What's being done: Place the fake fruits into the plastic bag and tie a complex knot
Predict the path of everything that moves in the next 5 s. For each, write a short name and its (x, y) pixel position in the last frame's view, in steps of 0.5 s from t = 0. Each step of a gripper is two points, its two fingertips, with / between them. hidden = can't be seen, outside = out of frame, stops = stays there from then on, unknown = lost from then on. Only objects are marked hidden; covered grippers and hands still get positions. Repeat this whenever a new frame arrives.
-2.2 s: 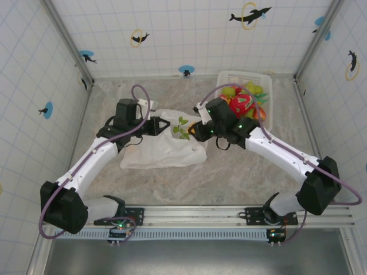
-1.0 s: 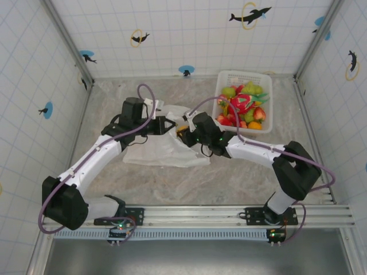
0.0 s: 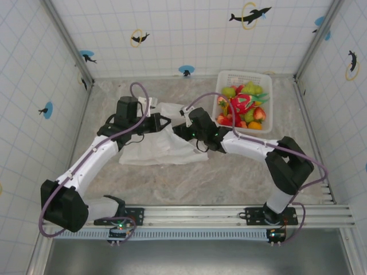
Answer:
white plastic bag: (165, 139) (166, 139) (169, 139) (169, 138) (170, 139) (171, 138) stops
robot's right gripper: (171, 130)/(186, 124) (180, 125)/(198, 120) (188, 131)/(204, 125) (175, 149)/(187, 142) (176, 149)/(187, 140) (213, 112)/(231, 110) (241, 110)/(260, 117) (220, 118)/(238, 121) (221, 122)/(238, 122) (241, 113)/(259, 115) (233, 122)/(250, 118)

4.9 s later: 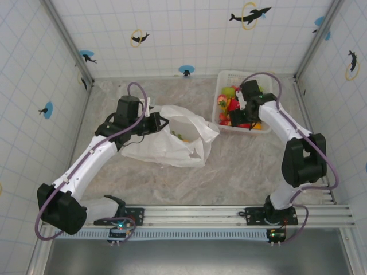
white plastic bag: (173, 136) (173, 136) (173, 136) (173, 136) (172, 137) (170, 138) (167, 137) (163, 133) (161, 132) (160, 133) (158, 134)
orange with green leaves: (185, 141) (185, 141) (185, 141) (185, 141) (185, 141) hidden hidden (173, 135) (173, 134) (171, 132) (168, 132)
small red peach-like fruit: hidden (237, 120) (241, 117) (243, 111) (232, 112) (199, 121) (179, 127) (177, 130) (177, 124) (175, 120) (176, 124)
robot's right gripper: (233, 122)/(251, 118) (236, 124)/(251, 120) (240, 121)/(249, 119) (243, 112)/(252, 111) (225, 105)/(233, 104) (180, 124)/(186, 120) (175, 126)/(182, 123) (173, 131)/(181, 127) (172, 127)/(179, 124) (171, 121)/(178, 118) (163, 121)/(173, 117)

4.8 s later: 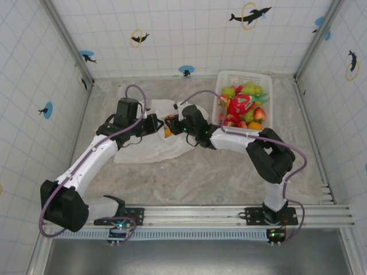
white plastic bag: (158, 133) (156, 135) (159, 136) (164, 135) (164, 136) (166, 136) (169, 135) (170, 135) (170, 131) (171, 122) (173, 120)
orange with green leaves: (169, 132) (168, 133) (169, 135) (172, 137) (173, 139) (173, 139) (174, 139) (174, 139) (175, 136) (177, 129) hidden
small red peach-like fruit: (171, 120) (183, 129) (190, 135) hidden hidden hidden hidden hidden hidden hidden hidden
robot's left gripper: (163, 123)/(163, 123) (159, 124)/(159, 124) (158, 126)/(158, 126) (159, 126)/(159, 126) (160, 126)/(160, 126) (160, 126)/(160, 126) (160, 125)/(160, 125) (160, 125)/(160, 125) (160, 124)/(160, 124) (154, 108)/(154, 108) (154, 114)/(154, 114)
robot's right gripper: (166, 120)/(174, 117) (163, 122)/(175, 118) (171, 119)/(185, 113) (177, 138)/(189, 131) (160, 146)/(169, 139) (154, 148)/(161, 142) (211, 138)/(222, 135) (199, 149)/(208, 150) (197, 145)/(200, 146) (194, 127)/(194, 127) (199, 119)/(199, 119)

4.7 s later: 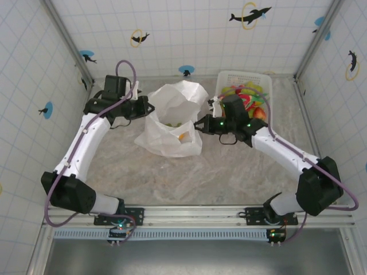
white plastic bag: (174, 121) (172, 119) (171, 121) (170, 125) (169, 129) (169, 129) (166, 129) (163, 129) stops
orange with green leaves: (179, 133) hidden hidden hidden hidden hidden hidden hidden hidden hidden (165, 140)
robot's left gripper: (154, 109)/(154, 109) (154, 112)/(155, 112) (152, 110)/(152, 109) (160, 109)/(160, 109) (162, 111)/(162, 111) stops
robot's right gripper: (193, 126)/(194, 126) (202, 117)/(202, 117) (196, 119)/(197, 119) (205, 124)/(211, 126) (210, 128)/(222, 127) (194, 128)/(204, 127) (182, 125)/(188, 123) (176, 152)/(179, 142) (172, 143)/(183, 131) (167, 138)/(179, 127) (169, 135)/(171, 134)

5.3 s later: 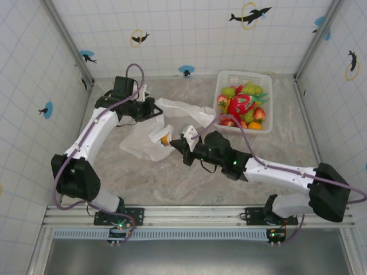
white plastic bag: (162, 128) (165, 132) (167, 133) (168, 134) stops
red and green dragon fruit: (244, 103) (244, 103) (244, 103) (244, 103) (244, 103) (243, 103) (241, 103) (239, 102) (242, 100) (240, 100) (215, 109)
robot's right gripper: (171, 142)/(171, 142) (166, 171)/(166, 170) (174, 176)/(175, 167) (203, 134)/(218, 117) (244, 106)/(263, 111) (240, 96)/(253, 110) (238, 93)/(249, 108) (234, 93)/(246, 106) (232, 95)/(245, 106) (244, 88)/(257, 98) (215, 108)/(231, 102)

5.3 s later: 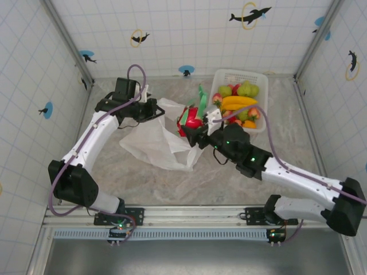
red and green dragon fruit: (192, 117) (187, 116) (185, 119) (183, 124) (182, 129) (181, 122) (183, 125) (185, 126) (187, 127) stops
robot's left gripper: (164, 113)/(164, 112) (164, 113)/(164, 113) (164, 113)/(164, 113) (165, 113)/(165, 113) (168, 114)/(168, 114) (173, 114)/(174, 114) stops
robot's right gripper: (183, 126)/(201, 114) (175, 127)/(192, 114) (178, 136)/(193, 121) (171, 144)/(184, 129) (174, 139)/(189, 126) (170, 130)/(186, 120) (171, 129)/(189, 118) (176, 130)/(194, 119) (186, 130)/(201, 123) (175, 138)/(190, 129) (166, 152)/(177, 136)

